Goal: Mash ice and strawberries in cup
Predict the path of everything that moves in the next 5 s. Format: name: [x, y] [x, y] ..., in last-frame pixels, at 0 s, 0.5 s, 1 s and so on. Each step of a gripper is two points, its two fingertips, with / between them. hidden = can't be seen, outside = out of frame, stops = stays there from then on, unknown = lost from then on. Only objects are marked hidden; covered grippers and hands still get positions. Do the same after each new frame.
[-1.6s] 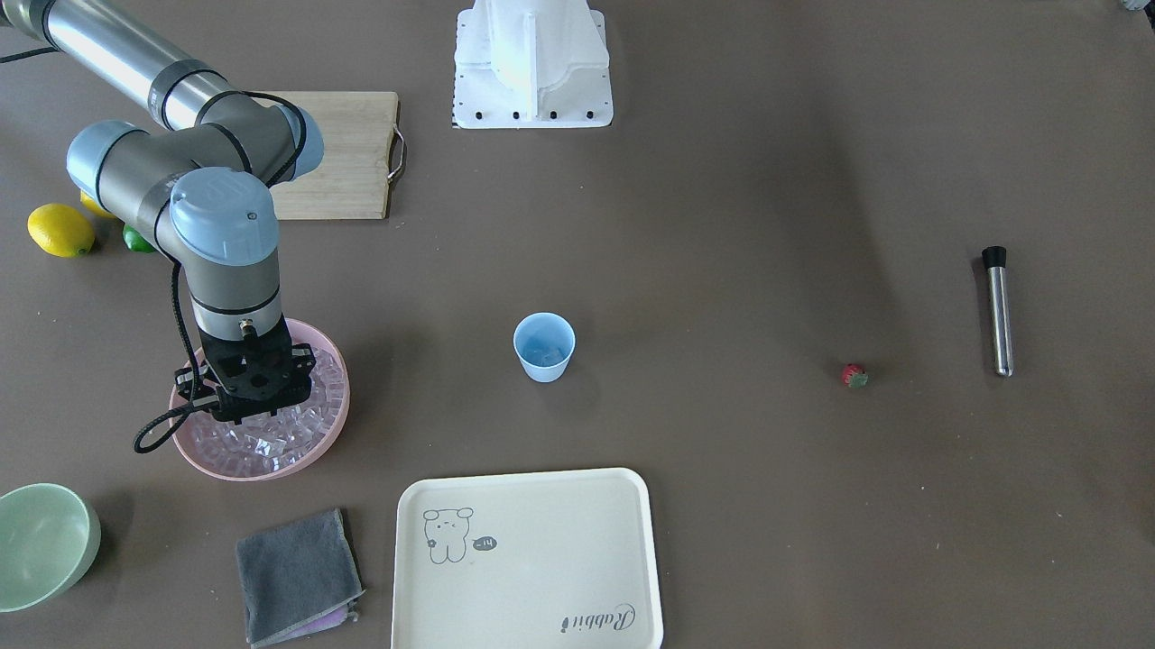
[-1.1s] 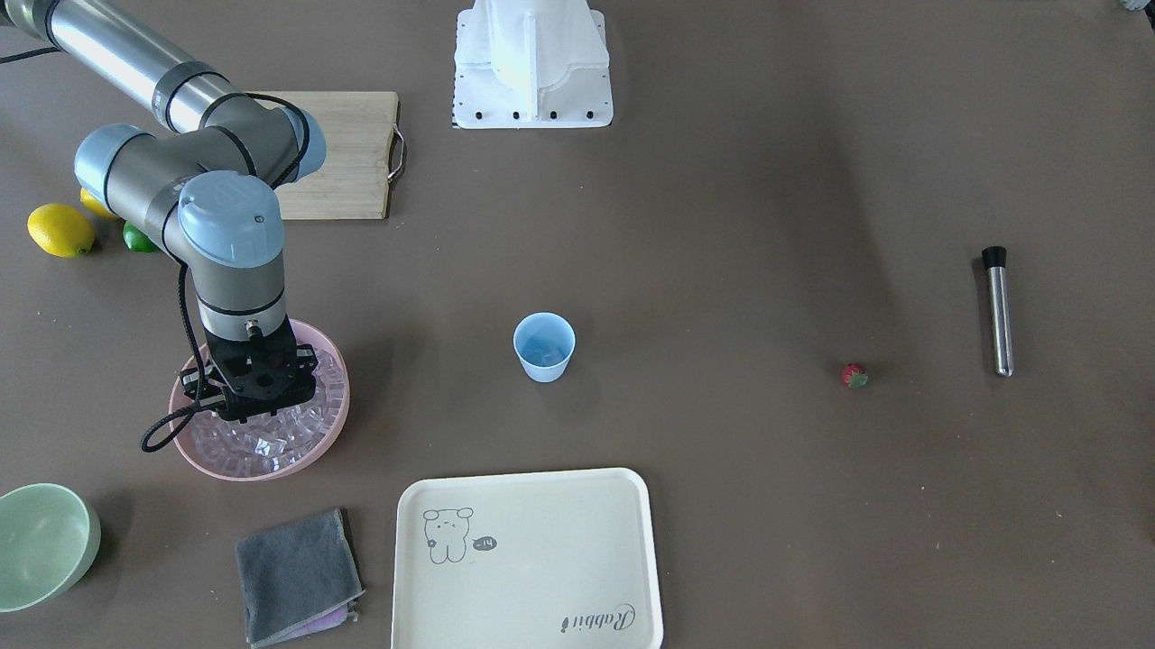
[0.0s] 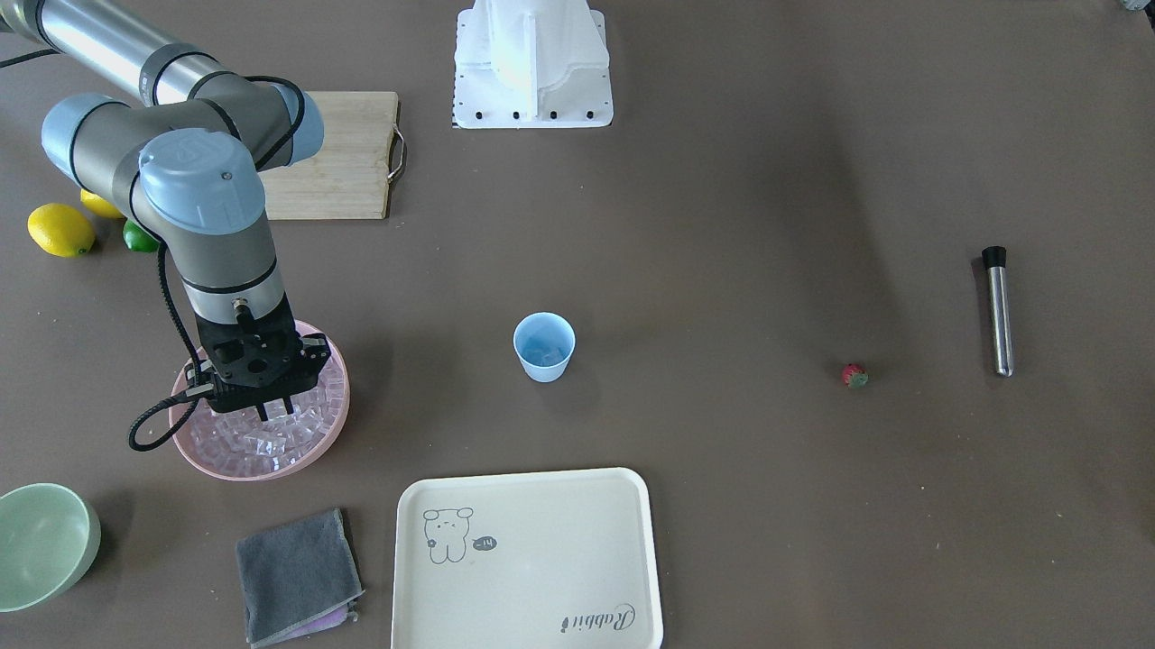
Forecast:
clear ice cube: [276, 413] [436, 364] [539, 335] [544, 341] stops
robot's left gripper: outside outside outside outside outside [1152, 269]/[1095, 270] [1079, 308]/[1019, 307] [1042, 323]/[981, 320] [945, 347]/[883, 340] [900, 381]/[839, 376] [884, 384]/[828, 380]
robot's right gripper: [292, 411]/[272, 416] [472, 353]/[455, 358] [557, 334]/[541, 339] [553, 331]/[501, 350] [388, 350]/[308, 376] [43, 337]/outside outside outside outside outside outside

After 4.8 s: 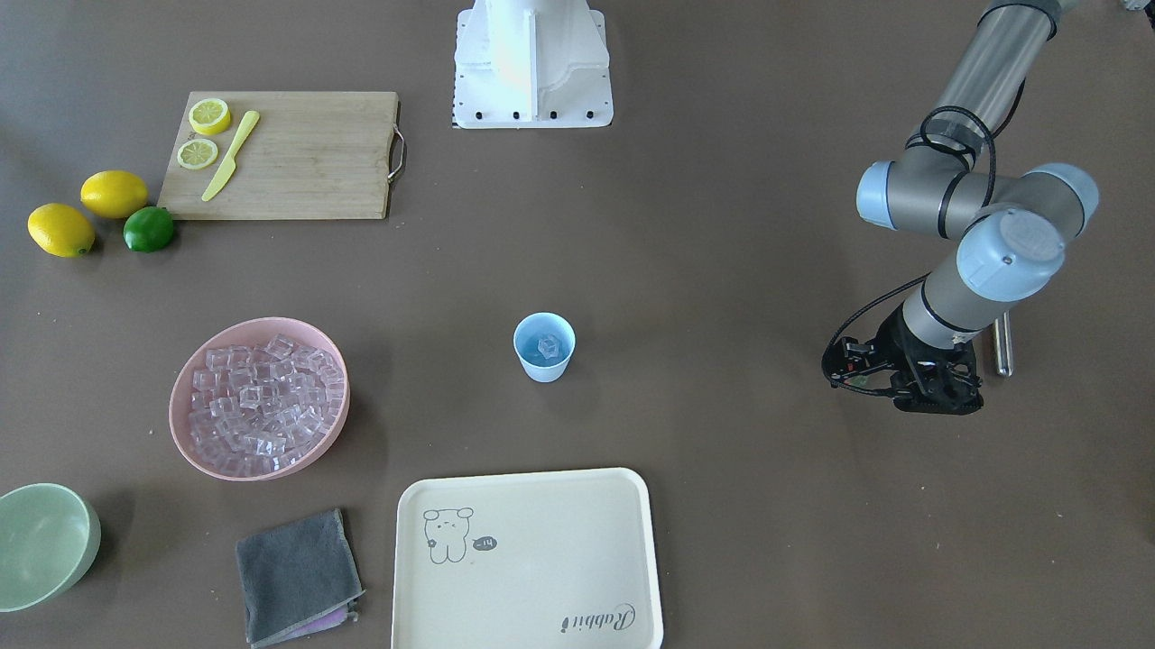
robot's left gripper: [889, 385]/[833, 381] [882, 384]/[827, 380] [878, 383]/[836, 380] [864, 383]/[842, 381] [819, 380]/[796, 380] [677, 355]/[654, 359] [578, 337]/[555, 343] [564, 336]/[540, 342] [635, 331]/[568, 342] [815, 335]/[754, 342] [1006, 351]/[942, 347]

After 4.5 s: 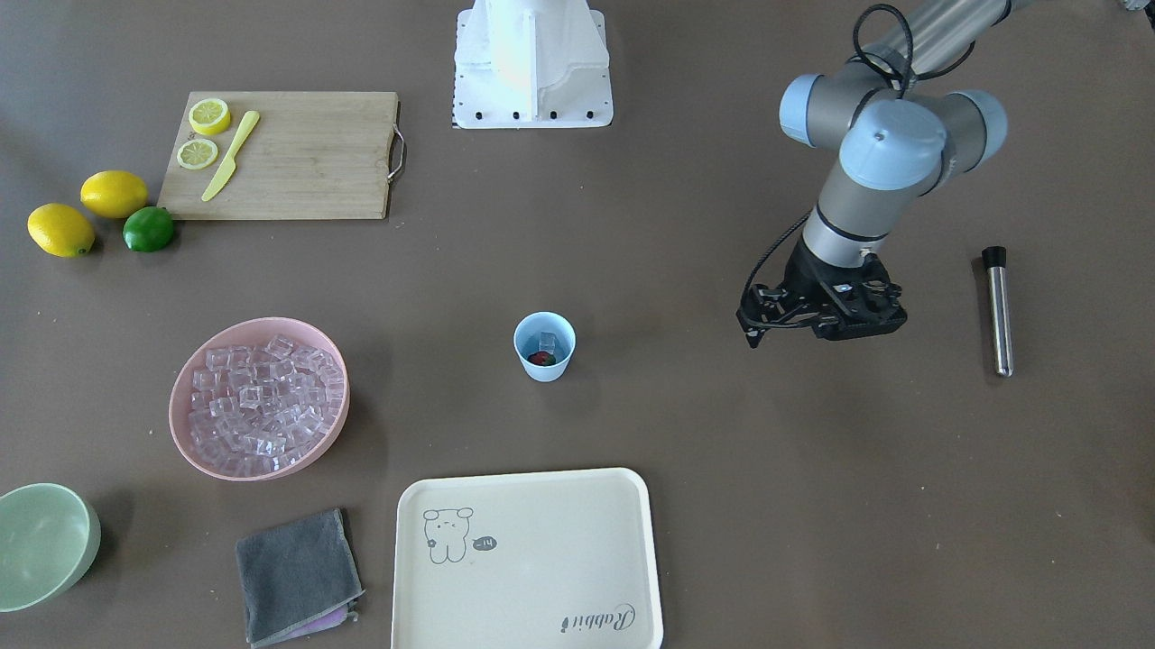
steel muddler with black tip: [1000, 310] [1000, 310] [1000, 310] [1002, 311] [1003, 312] [999, 314] [996, 333] [997, 396] [933, 412] [760, 353] [588, 294]
robot's left gripper: [811, 334]/[750, 342] [1003, 350]/[940, 347] [1044, 361]/[986, 352] [1024, 352]/[991, 347] [1015, 345]/[986, 339] [1011, 344]/[990, 340] [1005, 362]/[987, 358] [1034, 441]/[1009, 436] [954, 458]/[925, 453] [665, 347]/[637, 336] [550, 286]/[522, 270]

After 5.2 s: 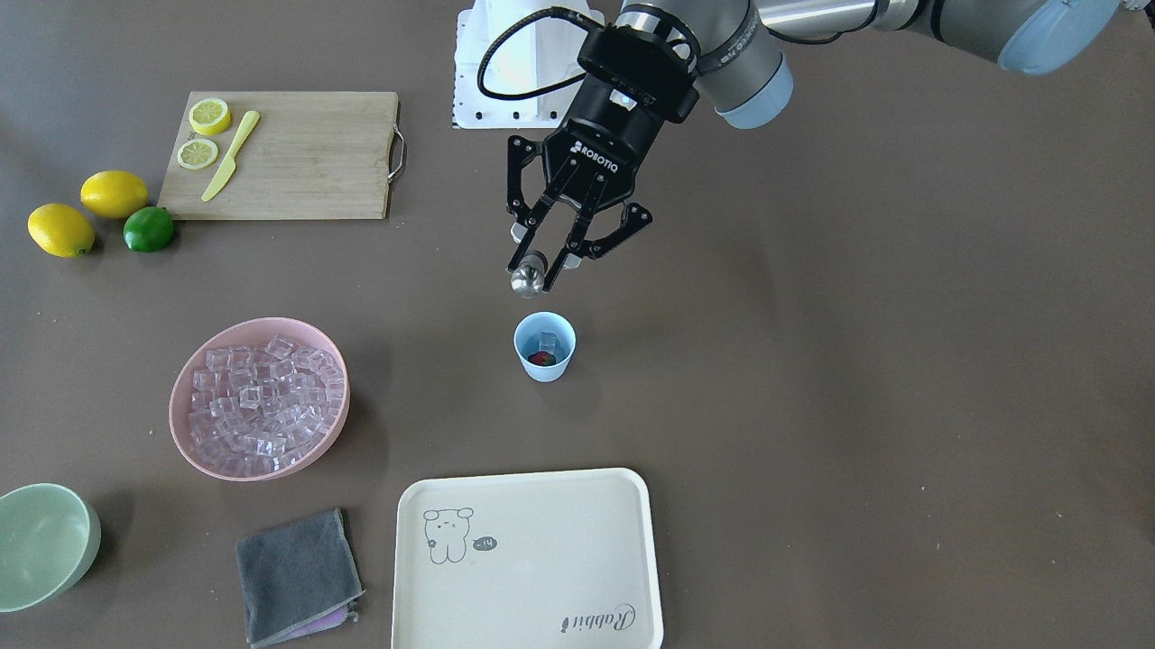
steel muddler with black tip: [529, 274] [534, 288] [540, 301] [548, 300] [556, 298] [557, 300] [547, 308] [547, 319] stops
robot's left gripper: [541, 289]/[514, 274] [544, 306]/[517, 294] [559, 313]/[535, 301] [582, 302]/[557, 293] [590, 296]/[565, 290] [572, 300]/[547, 294] [561, 308]/[536, 302] [557, 319]/[532, 314] [559, 330]/[535, 325] [560, 332]/[536, 327] [547, 314]/[521, 307]

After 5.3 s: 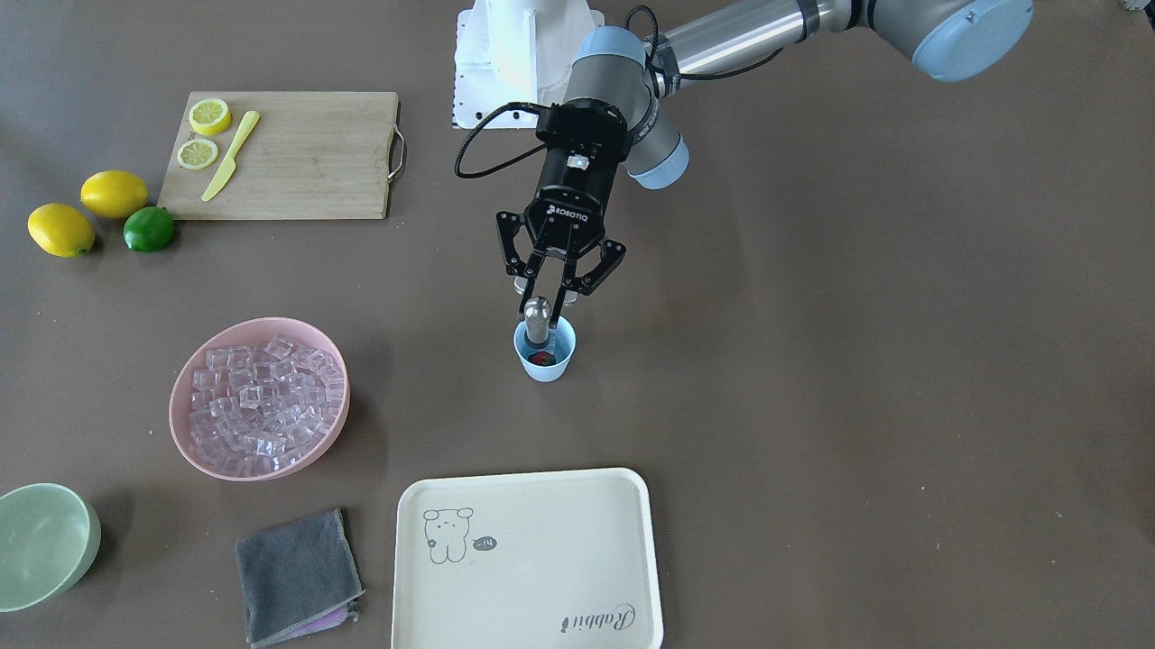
steel muddler with black tip: [538, 323] [549, 338] [538, 318] [561, 330] [607, 350] [685, 355] [788, 334] [892, 314] [934, 300] [942, 292] [942, 292]
robot's left gripper: [549, 325]/[524, 318] [560, 344]/[537, 338] [550, 322]/[525, 314] [548, 332]/[523, 321] [633, 377]/[614, 368] [673, 402]/[656, 396] [751, 399]/[735, 397] [899, 359]/[884, 357] [965, 321]/[946, 318] [1068, 346]/[1012, 341] outside/[1111, 302]

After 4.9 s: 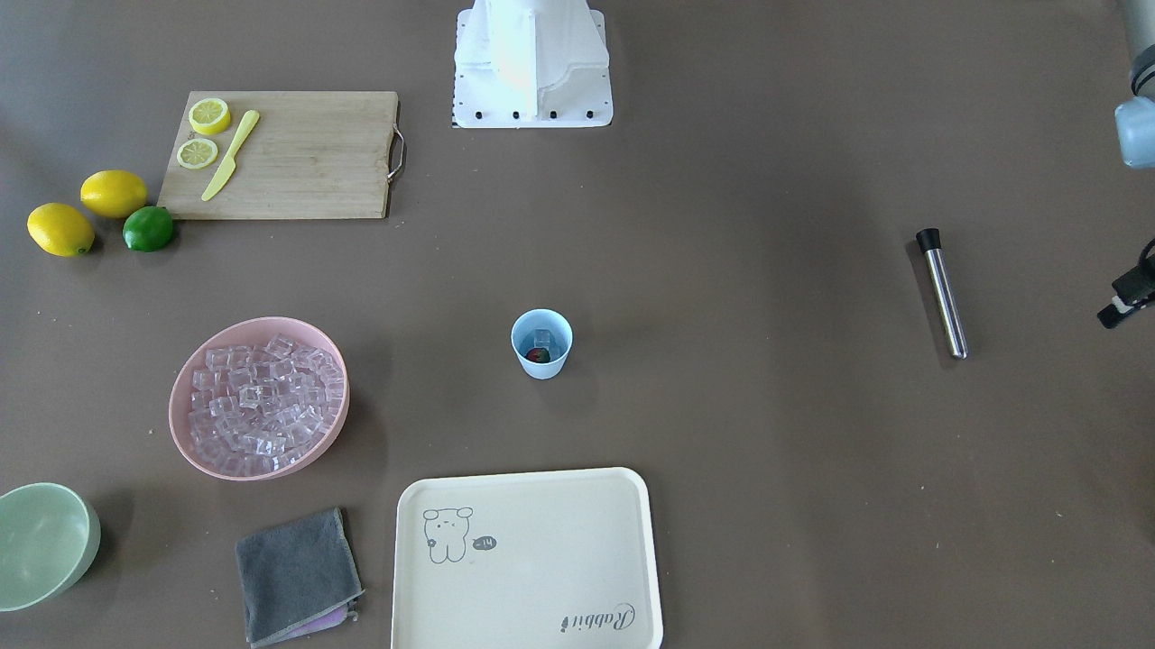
robot's left gripper: outside/[1103, 324] outside/[1113, 248] outside outside outside outside outside outside outside outside outside

